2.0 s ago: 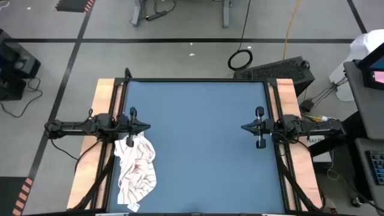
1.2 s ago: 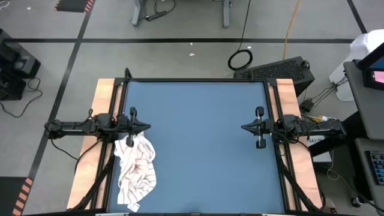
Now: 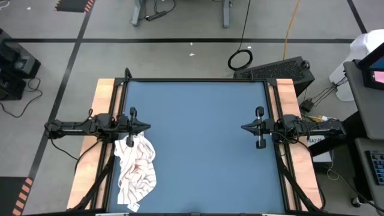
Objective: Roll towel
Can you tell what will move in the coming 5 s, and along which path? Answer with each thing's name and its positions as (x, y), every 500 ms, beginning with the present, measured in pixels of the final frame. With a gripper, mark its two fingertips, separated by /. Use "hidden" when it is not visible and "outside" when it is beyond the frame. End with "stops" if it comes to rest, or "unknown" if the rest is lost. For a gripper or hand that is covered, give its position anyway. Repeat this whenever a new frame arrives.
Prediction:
robot's left gripper: (151, 127)/(151, 128) (151, 127)/(151, 128) (151, 127)/(151, 128) (151, 127)/(151, 128) (151, 127)/(151, 128) (151, 127)/(151, 128) (151, 126)/(151, 128) (146, 119)/(146, 120) (143, 112)/(143, 113) (151, 126)/(151, 127) (141, 131)/(143, 135)
robot's right gripper: (241, 127)/(241, 127) (241, 127)/(241, 127) (241, 127)/(241, 127) (241, 127)/(241, 127) (241, 127)/(241, 127) (245, 121)/(245, 121) (248, 108)/(248, 108) (220, 118)/(220, 118) (198, 131)/(198, 131) (192, 138)/(192, 138) (191, 141)/(191, 141)

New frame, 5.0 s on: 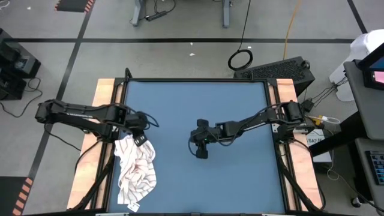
white striped towel: (136, 169) (136, 169) (136, 169) (137, 166) (147, 155) (155, 150) (163, 145) (170, 141) stops
robot's left gripper: (141, 131)/(143, 135) (136, 135)/(139, 141) (137, 143)/(137, 145) (151, 138)/(151, 139) (166, 124)/(166, 125) (171, 104)/(171, 104) (168, 87)/(168, 87) (169, 90)/(169, 90) (169, 89)/(169, 89) (168, 89)/(168, 89) (168, 85)/(168, 86)
robot's right gripper: (191, 141)/(191, 141) (188, 147)/(188, 147) (186, 152)/(186, 152) (181, 151)/(181, 151) (178, 138)/(178, 138) (184, 141)/(184, 139) (193, 166)/(193, 159) (183, 157)/(186, 150) (193, 146)/(193, 146) (188, 161)/(189, 155) (181, 168)/(181, 168)

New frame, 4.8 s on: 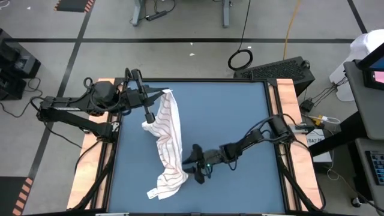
white striped towel: (169, 143) (169, 142) (169, 140) (171, 136) (191, 115) (210, 95) (210, 109) (205, 131) (202, 147) (202, 154) (203, 162)
robot's left gripper: (168, 88)/(168, 88) (168, 81)/(168, 81) (168, 79)/(168, 79) (168, 79)/(168, 80) (166, 76)/(166, 76) (156, 51)/(156, 52) (154, 87)/(154, 87) (144, 118)/(144, 118) (162, 148)/(162, 148) (171, 169)/(171, 169) (169, 182)/(169, 182)
robot's right gripper: (181, 170)/(181, 164) (184, 170)/(184, 169) (185, 178)/(184, 170) (182, 174)/(181, 173) (218, 116)/(218, 116) (251, 72)/(251, 72) (239, 110)/(239, 110) (234, 153)/(234, 153) (239, 177)/(239, 177) (246, 190)/(246, 189) (251, 198)/(252, 194)

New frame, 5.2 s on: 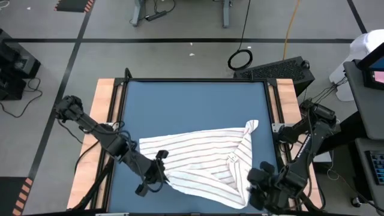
white striped towel: (203, 164) (203, 164) (203, 164) (203, 155) (203, 147) stops
robot's left gripper: (169, 183)/(169, 183) (172, 179)/(172, 179) (169, 177)/(169, 178) (166, 173)/(166, 173) (167, 159)/(167, 160) (164, 166)/(164, 167) (168, 169)/(167, 170) (171, 173)/(171, 174) (171, 179)/(171, 179) (168, 183)/(168, 184) (168, 182)/(168, 183)
robot's right gripper: (245, 186)/(248, 179) (220, 160)/(223, 155) (225, 150)/(226, 148) (221, 144)/(222, 143) (223, 128)/(225, 127) (223, 132)/(226, 129) (232, 147)/(236, 141) (242, 143)/(247, 138) (240, 145)/(243, 141) (242, 145)/(243, 145) (255, 148)/(255, 148)

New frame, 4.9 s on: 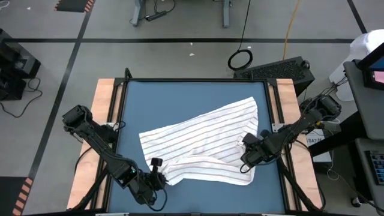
robot's left gripper: (169, 182)/(168, 183) (169, 182)/(168, 183) (166, 186)/(166, 187) (162, 184)/(162, 184) (168, 187)/(168, 187) (171, 186)/(171, 186) (171, 185)/(171, 186) (168, 181)/(168, 181) (158, 174)/(158, 175) (147, 173)/(147, 173) (152, 185)/(152, 185)
robot's right gripper: (252, 147)/(252, 147) (261, 155)/(262, 155) (262, 158)/(262, 157) (262, 162)/(266, 157) (242, 167)/(244, 161) (220, 173)/(222, 165) (207, 180)/(208, 171) (227, 169)/(230, 162) (214, 172)/(216, 166) (221, 186)/(224, 180) (226, 192)/(229, 185)

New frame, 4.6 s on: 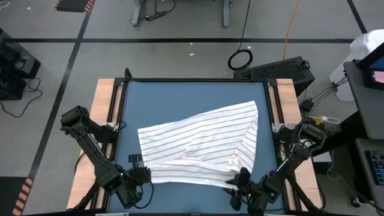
white striped towel: (201, 148) (201, 149) (201, 150) (201, 151) (201, 151) (201, 151) (202, 153) (202, 155) stops
robot's left gripper: (147, 176)/(147, 176) (152, 185)/(152, 186) (156, 185)/(156, 185) (156, 185)/(156, 186) (157, 187)/(157, 187) (157, 187)/(157, 187) (153, 191)/(153, 192) (149, 197)/(149, 197) (153, 202)/(152, 202) stops
robot's right gripper: (223, 189)/(225, 183) (228, 190)/(231, 183) (235, 179)/(238, 172) (241, 170)/(242, 169) (239, 174)/(243, 168) (243, 168)/(243, 168) (260, 175)/(260, 175) (269, 173)/(269, 173) (268, 177)/(272, 175) (259, 192)/(263, 184) (252, 184)/(254, 177)

